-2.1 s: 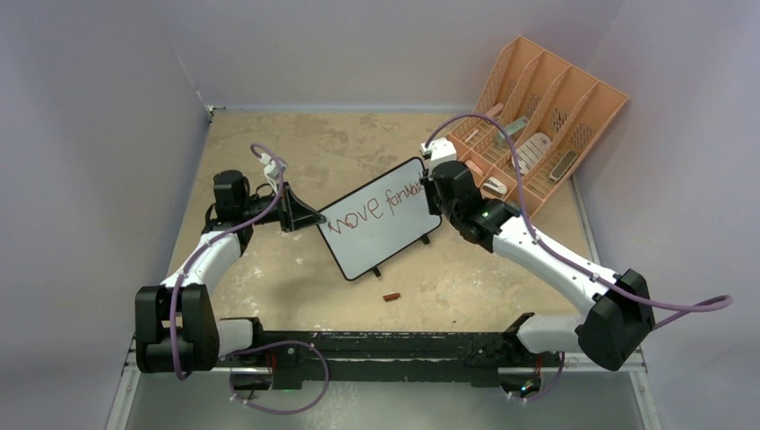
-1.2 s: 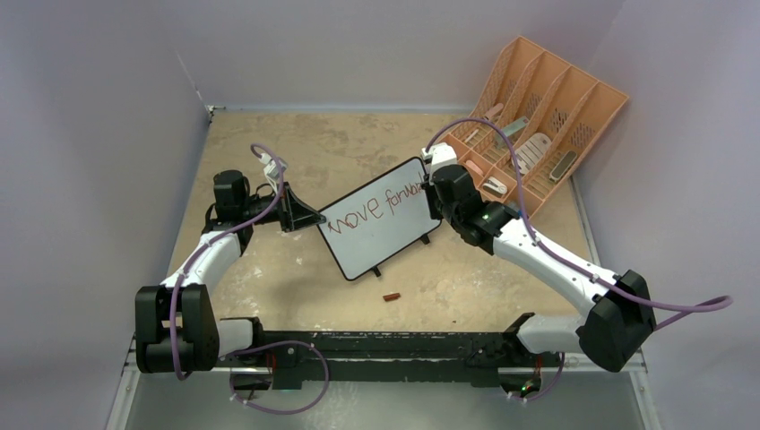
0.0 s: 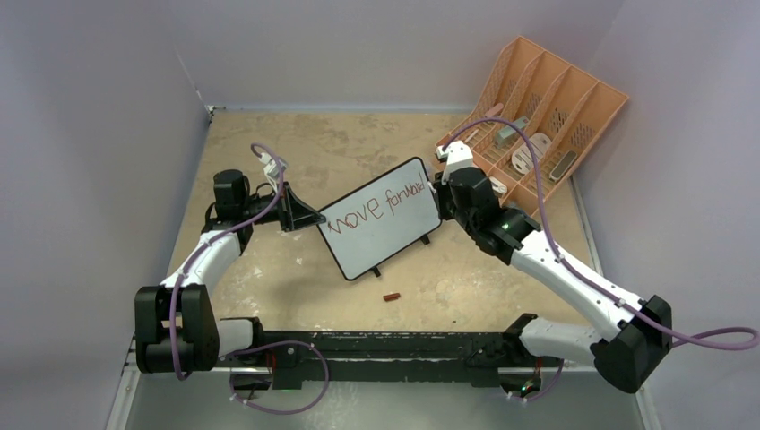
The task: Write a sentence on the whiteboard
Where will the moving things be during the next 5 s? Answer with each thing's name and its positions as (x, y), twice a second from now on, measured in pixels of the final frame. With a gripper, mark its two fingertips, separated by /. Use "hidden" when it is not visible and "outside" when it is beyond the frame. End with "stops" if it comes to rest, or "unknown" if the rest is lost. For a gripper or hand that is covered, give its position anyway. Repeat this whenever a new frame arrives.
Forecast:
white marker with red tip: (436, 191) (418, 211) (386, 244) (361, 262) (350, 262) hidden hidden hidden hidden hidden hidden
robot's right gripper: (438, 194)/(441, 193) (424, 212)/(427, 211) (387, 249)/(390, 247) (361, 269)/(363, 267) (352, 266)/(355, 265) (350, 264)/(353, 263) (350, 264)/(353, 263) (351, 267)/(354, 265) (362, 274)/(364, 273) (360, 270)/(363, 268) (357, 263)/(360, 261)

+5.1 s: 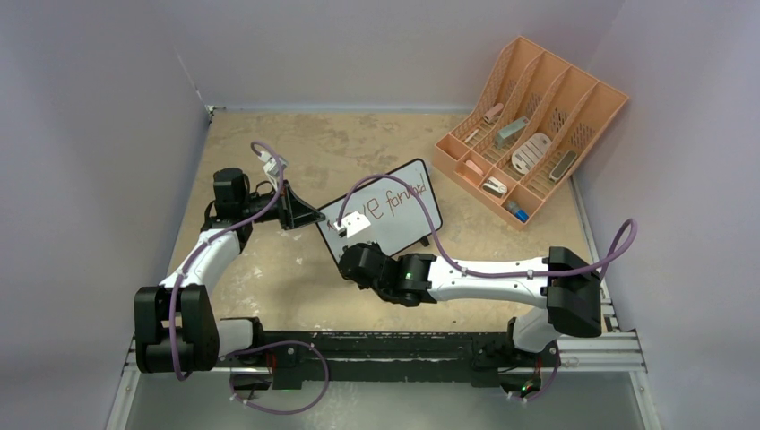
robot's right gripper: (357, 263)/(360, 261) (368, 269)/(371, 267) (370, 268)/(372, 267) (366, 259)/(369, 257) (367, 254)/(370, 253) (368, 245)/(370, 244) (372, 250)/(374, 249) stops

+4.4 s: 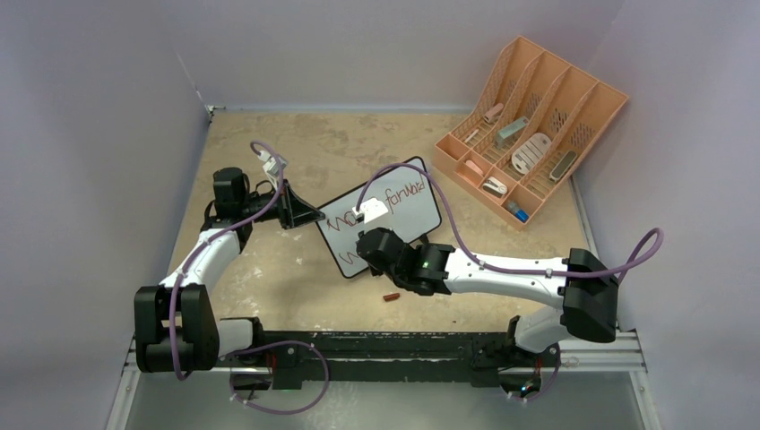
robot's right gripper: (370, 250)/(372, 248) (374, 251)/(376, 249) (373, 252)/(375, 250) (372, 253)/(375, 252) (376, 259)/(379, 258) (378, 258)/(381, 256) (377, 254)/(379, 253) (377, 252)/(380, 251) (385, 246)/(387, 245) stops

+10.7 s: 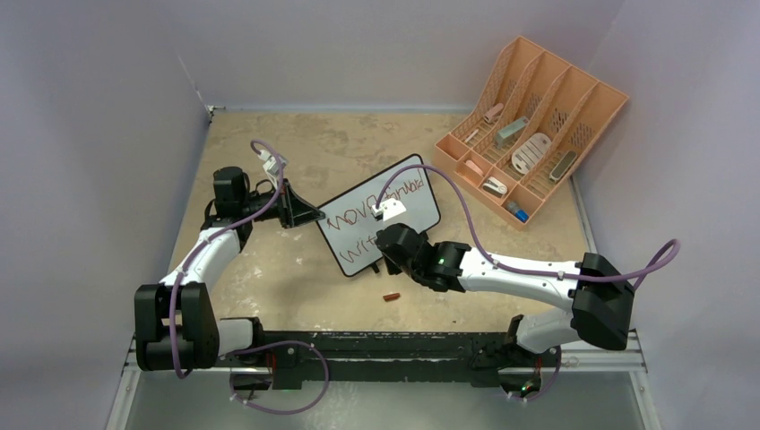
robot's right gripper: (386, 252)/(388, 251) (385, 252)/(387, 250) (386, 253)/(388, 251) (388, 250)/(390, 249) (384, 240)/(387, 238) (382, 236)/(385, 235) (388, 248)/(391, 247) (391, 251)/(394, 250) (388, 246)/(391, 245) stops

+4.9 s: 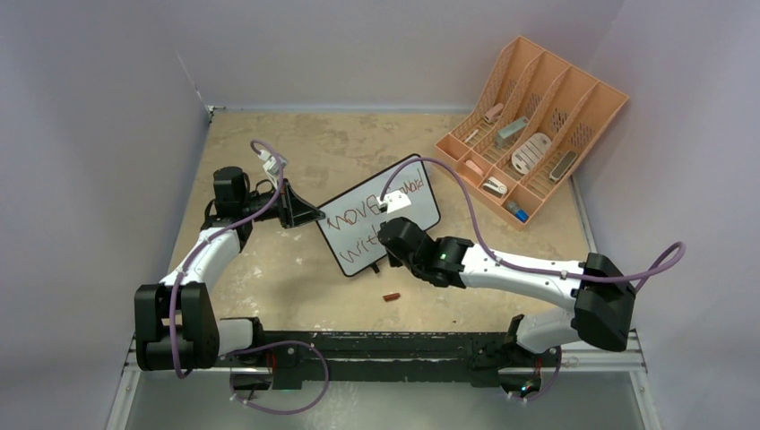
robot's right gripper: (390, 243)/(392, 242) (393, 242)/(396, 241) (395, 250)/(398, 249) (396, 251)/(398, 250) (403, 238)/(406, 237) (405, 228)/(408, 228) (404, 228)/(407, 227) (404, 227)/(406, 227) (401, 230)/(404, 229) (402, 239)/(404, 238) (402, 244)/(405, 243)

